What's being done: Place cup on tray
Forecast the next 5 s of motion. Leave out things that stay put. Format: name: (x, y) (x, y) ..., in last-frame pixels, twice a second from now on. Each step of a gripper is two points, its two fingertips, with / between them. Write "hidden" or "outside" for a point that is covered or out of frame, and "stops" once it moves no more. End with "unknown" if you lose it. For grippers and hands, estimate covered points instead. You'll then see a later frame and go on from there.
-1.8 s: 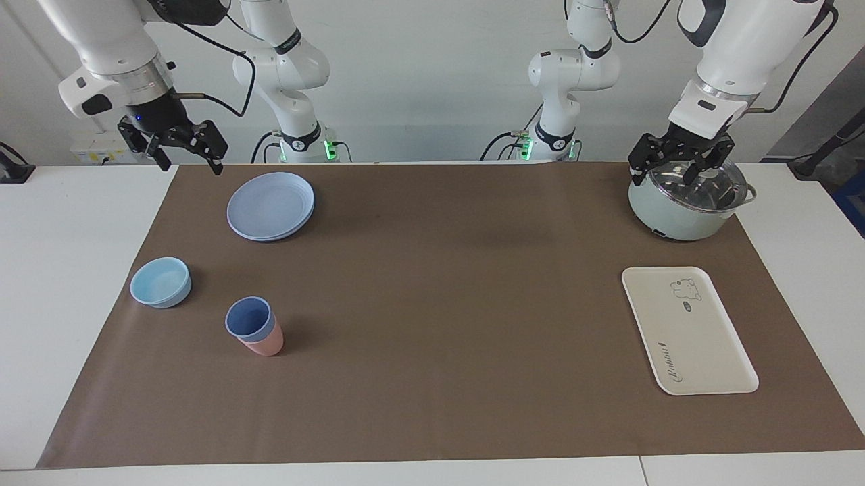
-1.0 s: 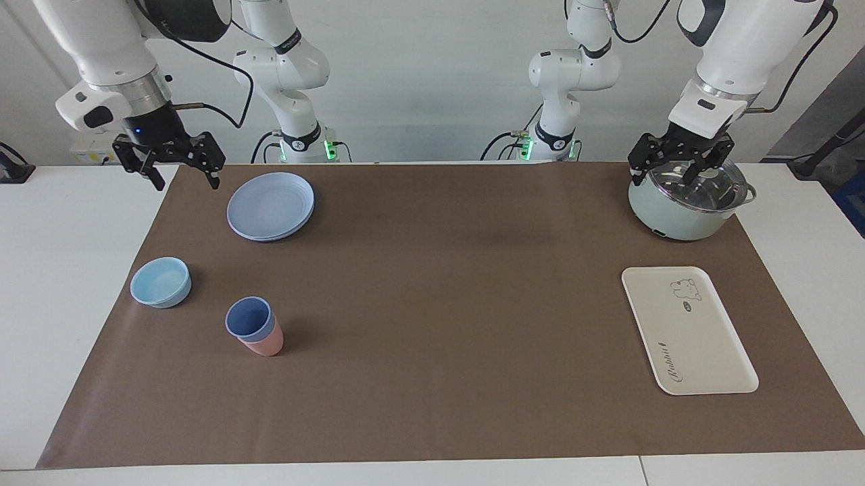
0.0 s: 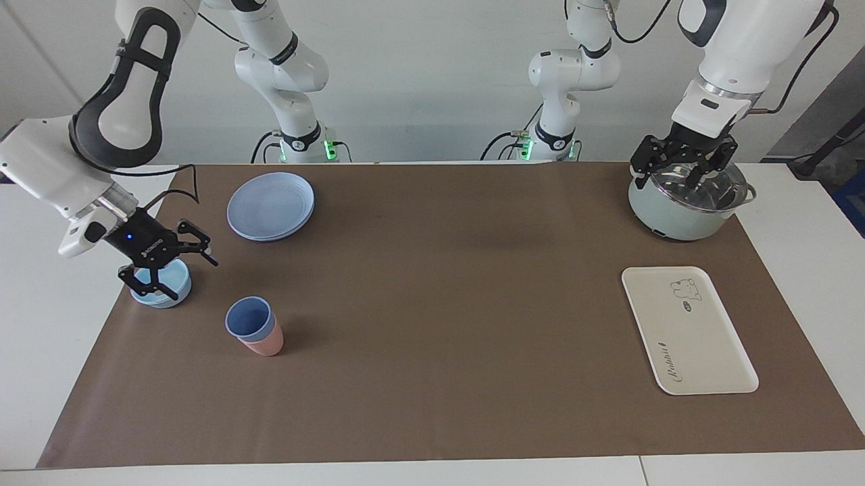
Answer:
blue cup: (254, 324) (254, 324) (254, 324) (254, 324) (255, 325) (258, 323) (253, 328) (243, 317) (237, 292) (300, 273) (374, 259)
pink cup: (259, 332) (259, 332) (259, 332) (259, 332) (261, 333) (263, 331) (259, 335) (250, 323) (242, 294) (298, 271) (367, 257)
robot's left gripper: (642, 185)/(689, 184) (642, 187)/(690, 185) (642, 188)/(690, 187) (642, 190)/(689, 189) (642, 190)/(689, 189) (642, 190)/(689, 189) (642, 190)/(690, 189) (633, 194)/(677, 196) (587, 219)/(622, 224) (523, 265)/(546, 262) (435, 270)/(454, 266)
robot's right gripper: (177, 297)/(215, 266) (197, 326)/(227, 291) (223, 343)/(251, 308) (237, 347)/(265, 312) (241, 349)/(269, 314) (254, 348)/(281, 313) (251, 352)/(277, 322) (241, 345)/(272, 315) (217, 312)/(254, 285) (281, 285)/(320, 266) (345, 267)/(383, 254)

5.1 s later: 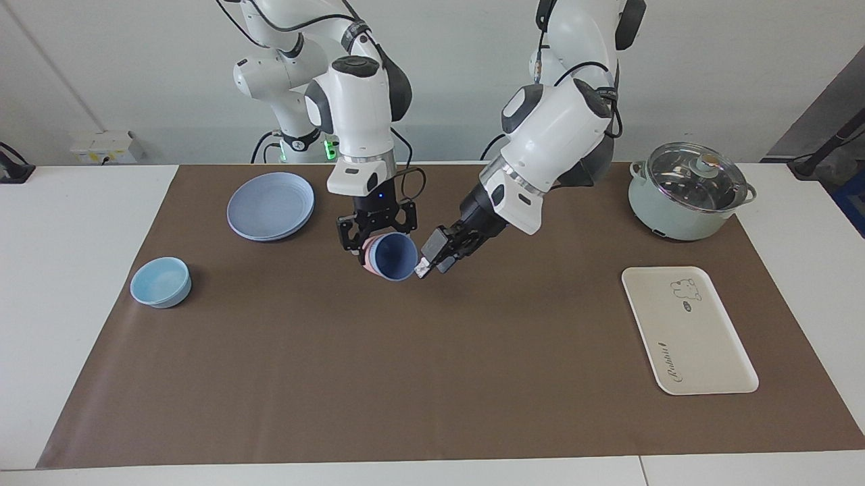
blue cup: (392, 255) (392, 259) (391, 256) (392, 252) (395, 251) (450, 275) (557, 302) (664, 306) (720, 317) (711, 329) (716, 333)
pink cup: (384, 254) (385, 257) (384, 257) (383, 258) (383, 259) (382, 260) (357, 274) (293, 305) (253, 328) (258, 332) (262, 325)
robot's left gripper: (423, 273)/(442, 268) (419, 261)/(442, 257) (396, 247)/(421, 245) (400, 248)/(407, 248) (408, 252)/(411, 252) (460, 274)/(463, 274) (593, 311)/(596, 310) (724, 318)/(728, 318) (741, 314)/(744, 313) (732, 329)/(736, 330) (718, 319)/(751, 324)
robot's right gripper: (362, 264)/(398, 252) (365, 266)/(402, 255) (365, 267)/(401, 256) (364, 267)/(400, 256) (365, 267)/(401, 256) (364, 269)/(401, 257) (344, 279)/(382, 268) (269, 317)/(309, 294) (246, 352)/(279, 324) (247, 350)/(276, 321) (253, 341)/(279, 314)

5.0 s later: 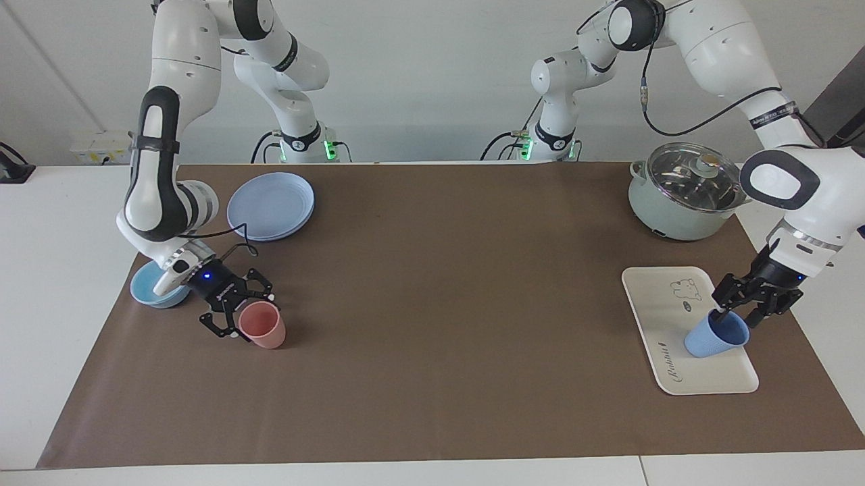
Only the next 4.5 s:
robot's left gripper: (719, 320)/(750, 325) (676, 277)/(715, 281) (662, 200)/(705, 202) (654, 170)/(697, 172) (653, 172)/(700, 173) (659, 176)/(708, 175) (660, 180)/(709, 180) stops
robot's right gripper: (253, 341)/(279, 314) (242, 339)/(274, 306) (230, 320)/(266, 288) (219, 292)/(264, 267) (182, 235)/(234, 229) (164, 171)/(216, 174) (181, 171)/(230, 174) stops

